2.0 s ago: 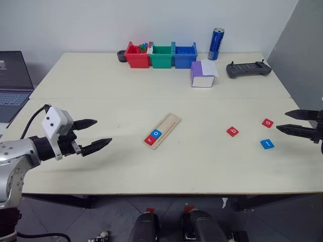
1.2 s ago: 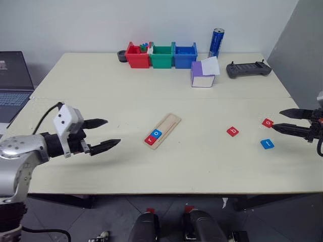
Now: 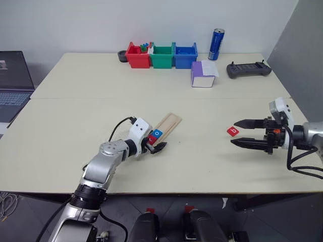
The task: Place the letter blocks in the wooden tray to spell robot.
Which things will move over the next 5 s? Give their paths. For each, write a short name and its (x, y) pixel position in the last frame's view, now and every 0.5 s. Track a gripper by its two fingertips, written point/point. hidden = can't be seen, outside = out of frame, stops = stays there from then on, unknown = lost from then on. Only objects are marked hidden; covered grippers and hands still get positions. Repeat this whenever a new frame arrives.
wooden tray: (163, 131) (163, 131) (163, 131) (170, 132) (195, 150) (201, 153) stops
red letter r block: (151, 140) (151, 140) (151, 140) (155, 140) (175, 150) (181, 151) stops
blue letter o block: (157, 134) (157, 134) (157, 134) (163, 134) (186, 148) (191, 151) stops
left gripper: (151, 130)/(167, 143) (149, 131)/(165, 141) (149, 132)/(165, 142) (154, 132)/(167, 144) (180, 142)/(184, 160) (187, 144)/(189, 162) (186, 141)/(188, 159) (183, 137)/(186, 157) (154, 120)/(157, 139) (135, 119)/(138, 140) (142, 118)/(146, 141)
right gripper: (233, 124)/(230, 141) (231, 124)/(228, 140) (230, 126)/(226, 142) (234, 131)/(229, 148) (242, 140)/(237, 158) (247, 143)/(240, 161) (244, 141)/(238, 159) (244, 141)/(238, 159) (251, 139)/(244, 157) (263, 135)/(254, 152) (261, 134)/(253, 150)

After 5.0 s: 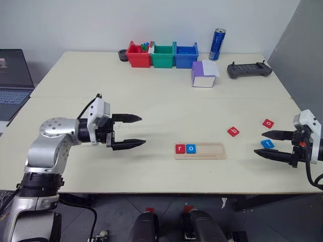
red letter b block: (233, 132) (233, 132) (233, 132) (233, 132) (233, 132) (233, 131) (235, 131) (243, 146) (243, 150) stops
left gripper: (142, 118)/(146, 141) (146, 113)/(148, 136) (148, 113)/(149, 137) (149, 115)/(150, 139) (151, 119)/(150, 143) (151, 121)/(150, 146) (151, 121)/(150, 145) (151, 118)/(151, 142) (152, 122)/(151, 145) (157, 130)/(156, 153) (156, 129)/(157, 154)
right gripper: (261, 134)/(253, 150) (257, 133)/(250, 149) (256, 133)/(250, 149) (252, 128)/(242, 141) (247, 122)/(233, 131) (243, 124)/(230, 132) (241, 127)/(230, 132) (247, 144)/(236, 146) (251, 148)/(234, 147) (253, 136)/(246, 152) (250, 135)/(249, 154)

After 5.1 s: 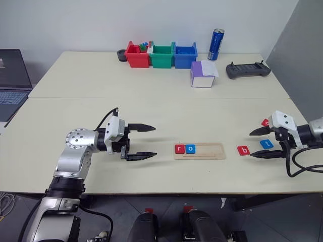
red letter b block: (243, 150) (243, 150) (243, 150) (236, 151) (204, 151) (200, 148) stops
left gripper: (156, 129)/(157, 153) (155, 131)/(156, 155) (153, 133)/(155, 157) (150, 132)/(152, 156) (150, 133)/(152, 158) (151, 134)/(153, 159) (151, 133)/(154, 157) (151, 132)/(153, 156) (150, 131)/(152, 155) (149, 131)/(152, 155) (148, 132)/(151, 156)
right gripper: (249, 135)/(249, 154) (247, 137)/(251, 158) (237, 144)/(240, 160) (232, 146)/(233, 156) (200, 146)/(202, 156) (196, 142)/(196, 153) (195, 142)/(195, 152) (195, 142)/(195, 153) (195, 143)/(195, 154) (196, 141)/(197, 154) (210, 132)/(210, 150)

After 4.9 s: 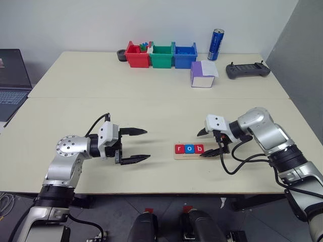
red letter o block: hidden (269, 125) (263, 121) (262, 121) (262, 121) (260, 121) (259, 122) (258, 123) (249, 131) (242, 141) (236, 146)
left gripper: (147, 132)/(150, 155) (148, 134)/(151, 158) (150, 134)/(153, 158) (149, 135)/(152, 158) (146, 136)/(150, 160) (143, 135)/(147, 160) (144, 133)/(148, 158) (144, 132)/(149, 156) (154, 130)/(156, 153) (157, 129)/(159, 152) (159, 129)/(160, 152)
right gripper: (197, 136)/(199, 155) (262, 117)/(251, 131) (278, 118)/(262, 127) (272, 111)/(256, 121) (266, 116)/(250, 123) (264, 118)/(246, 122) (263, 119)/(249, 122) (263, 120)/(251, 123) (255, 130)/(241, 131) (248, 138)/(234, 138) (243, 141)/(228, 140)

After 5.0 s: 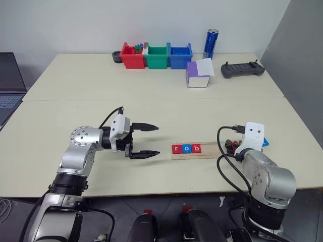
red letter o block: (236, 146) (237, 147) (235, 147) (236, 147) (235, 146) (229, 144) (207, 145) (208, 146) stops
left gripper: (159, 129)/(160, 152) (156, 128)/(158, 152) (150, 129)/(154, 153) (144, 134)/(149, 158) (143, 135)/(147, 158) (145, 133)/(148, 157) (149, 139)/(152, 163) (151, 139)/(153, 163) (153, 138)/(155, 163) stops
right gripper: (242, 142)/(227, 141) (260, 124)/(243, 128) (241, 125)/(242, 145) (234, 138)/(241, 157) (234, 140)/(239, 154) (230, 139)/(233, 148) (208, 139)/(211, 150) (209, 141)/(211, 151) stops

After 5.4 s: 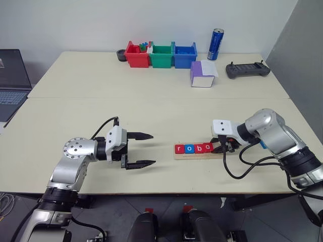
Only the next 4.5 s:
right gripper: (210, 142)/(211, 152) (210, 142)/(211, 152) (211, 143)/(212, 153) (212, 140)/(213, 153) (215, 133)/(217, 150) (215, 144)/(215, 146) (215, 146)/(215, 148) (212, 147)/(212, 149) (245, 143)/(237, 148) (277, 139)/(261, 147)

